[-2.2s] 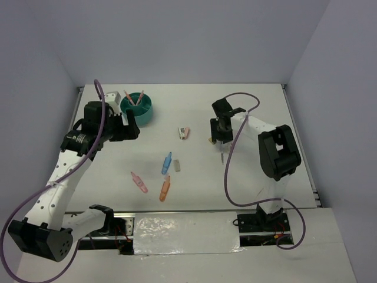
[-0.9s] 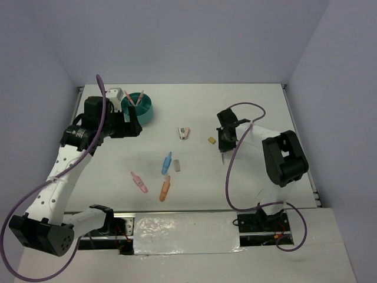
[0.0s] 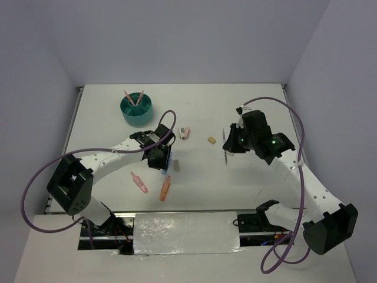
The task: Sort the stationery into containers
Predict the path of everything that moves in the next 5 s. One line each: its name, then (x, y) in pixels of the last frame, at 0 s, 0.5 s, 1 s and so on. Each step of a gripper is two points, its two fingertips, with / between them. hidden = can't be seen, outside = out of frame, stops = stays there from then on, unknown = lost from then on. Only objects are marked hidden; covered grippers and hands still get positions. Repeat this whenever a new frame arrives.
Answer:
thin blue pen: (225, 147) (226, 148) (227, 150) (227, 150) (215, 149) (201, 148) (196, 144) (194, 139) stops
clear pen cap: (165, 176) (165, 176) (165, 176) (165, 176) (174, 147) (184, 117) (187, 111) stops
robot's left gripper: (160, 168)/(166, 169) (163, 173)/(166, 174) (163, 175)/(167, 175) (163, 174)/(166, 175) (162, 171)/(164, 171) (178, 101)/(179, 101) (188, 107)/(189, 107) stops
robot's right gripper: (225, 147)/(225, 147) (226, 148)/(226, 148) (227, 150)/(227, 150) (227, 150)/(228, 150) (223, 149)/(224, 149) (199, 153)/(199, 152) (194, 141)/(194, 141) (194, 139)/(194, 138) stops

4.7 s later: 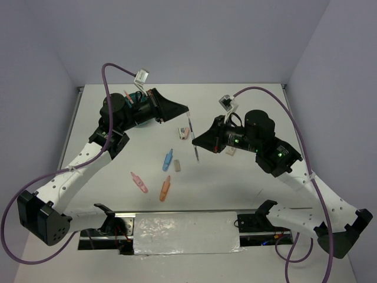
thin blue pen: (193, 139) (193, 136) (189, 128) (186, 121) (185, 117) (186, 117) (186, 117) (182, 113) (175, 112) (186, 108) (188, 113)
clear pen cap: (188, 113) (187, 113) (184, 106) (181, 99) (180, 95) (180, 95) (180, 96) (176, 94) (171, 92) (184, 89) (184, 95)
robot's left gripper: (188, 107)/(188, 107) (187, 108)/(188, 108) (186, 107)/(187, 107) (186, 107)/(187, 107) (189, 106)/(189, 107) (182, 97)/(187, 101) (179, 86)/(183, 88) (180, 89)/(180, 89) (174, 84)/(174, 84) (182, 100)/(186, 102) (185, 106)/(190, 109)
robot's right gripper: (193, 140)/(193, 140) (192, 136)/(193, 136) (190, 129)/(190, 129) (183, 119)/(184, 119) (177, 122)/(182, 118) (176, 120)/(177, 119) (177, 121)/(178, 120) (175, 117)/(176, 116) (166, 113)/(167, 112) (179, 114)/(180, 112) (180, 120)/(181, 119)

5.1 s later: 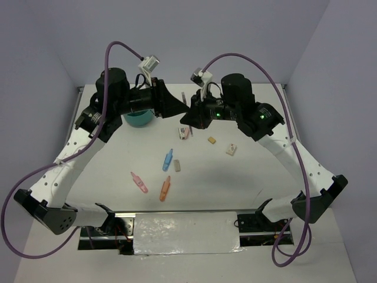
thin blue pen: (188, 114) (187, 121) (155, 94) (139, 89) (130, 89) (132, 98) stops
clear pen cap: (183, 96) (182, 106) hidden hidden hidden (127, 91) stops
grey eraser: (177, 166) (177, 166) (177, 166) (177, 166) (177, 166) (177, 166) (177, 166) (177, 166) (177, 166) (179, 164) (175, 151)
robot's left gripper: (185, 104)/(190, 107) (186, 103)/(186, 104) (155, 81)/(156, 81) (120, 71)/(121, 71) (124, 78)/(126, 78) (118, 87)/(133, 82) (104, 96)/(124, 88) (108, 146)/(128, 139) (108, 143)/(128, 138) (127, 138)/(144, 133) (171, 126)/(173, 127)
robot's right gripper: (180, 121)/(182, 119) (179, 126)/(180, 125) (204, 125)/(222, 119) (214, 136)/(233, 131) (212, 133)/(231, 127) (208, 136)/(226, 131) (177, 163)/(197, 160) (177, 160)/(186, 158) (175, 164)/(179, 163) (180, 164)/(182, 164) (171, 148)/(172, 147)

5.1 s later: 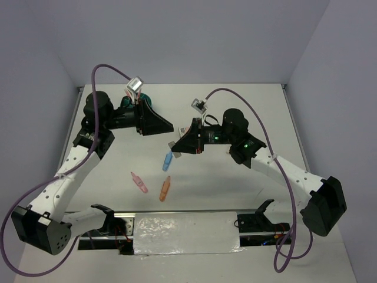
grey eraser: (174, 149) (179, 145) (181, 143) (184, 141) (186, 140) (186, 140) (185, 127) (143, 93) (128, 80) (117, 91) (116, 98)
robot's left gripper: (173, 125)/(173, 127) (178, 134)/(179, 136) (180, 136)/(182, 138) (181, 129)/(182, 130) (182, 132)/(183, 133) (183, 133)/(183, 133) (183, 122)/(183, 122) (137, 84)/(138, 84) (130, 73)/(131, 74) (117, 86)/(118, 86) (112, 93)/(113, 92)
robot's right gripper: (172, 148)/(172, 147) (175, 142)/(175, 141) (177, 139)/(177, 138) (181, 140)/(181, 139) (182, 138)/(182, 137) (182, 138)/(182, 137) (182, 136)/(185, 129) (208, 131)/(216, 126) (209, 152)/(216, 145) (209, 158)/(215, 150) (206, 153)/(212, 147)

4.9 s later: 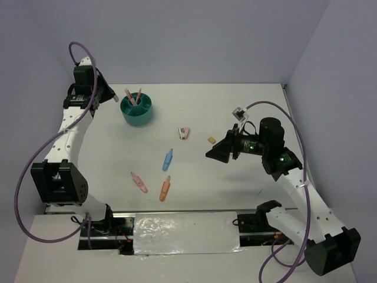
small yellow eraser: (211, 140) (211, 140) (211, 140) (211, 140) (211, 140) (211, 140) (204, 139) (174, 133) (167, 131) (153, 122) (128, 105)
robot's left gripper: (111, 91)/(112, 91) (116, 95)/(118, 94) (118, 100)/(120, 99) (113, 103)/(124, 96) (115, 116)/(131, 109) (115, 129)/(133, 123) (116, 130)/(134, 125) (149, 128)/(161, 122) (162, 130)/(170, 125) (164, 125)/(166, 124) (115, 103)/(117, 102)
robot's right gripper: (206, 153)/(212, 147) (207, 154)/(213, 147) (208, 154)/(214, 148) (207, 150)/(216, 146) (212, 138)/(226, 137) (208, 141)/(219, 136) (211, 143)/(214, 141) (169, 138)/(172, 135) (167, 134)/(169, 130) (164, 136)/(175, 126) (192, 138)/(207, 133)

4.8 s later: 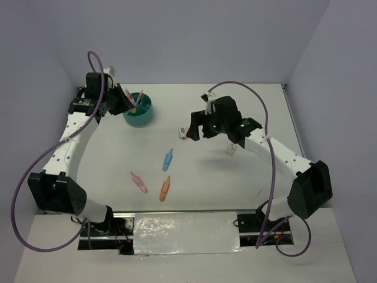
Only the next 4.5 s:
small yellow eraser: (133, 110) (120, 97) (124, 103) (126, 109) (126, 110) (126, 110) (126, 110) hidden hidden hidden
pink and white mini stapler: (184, 133) (184, 133) (184, 133) (184, 133) (184, 133) (184, 133) (184, 135) (181, 130) (176, 115) (178, 114)
robot's left gripper: (131, 107)/(133, 106) (117, 95)/(119, 94) (118, 101)/(124, 98) (115, 104)/(123, 101) (103, 112)/(119, 103) (108, 131)/(124, 122) (110, 134)/(127, 125) (149, 120)/(161, 114) (167, 107)/(175, 102) (177, 112)/(181, 109)
robot's right gripper: (187, 135)/(201, 130) (199, 142)/(214, 135) (199, 143)/(215, 135) (190, 138)/(206, 133) (183, 129)/(199, 127) (177, 137)/(192, 134) (184, 137)/(190, 136) (177, 129)/(183, 126) (176, 125)/(182, 120) (179, 122)/(186, 118)

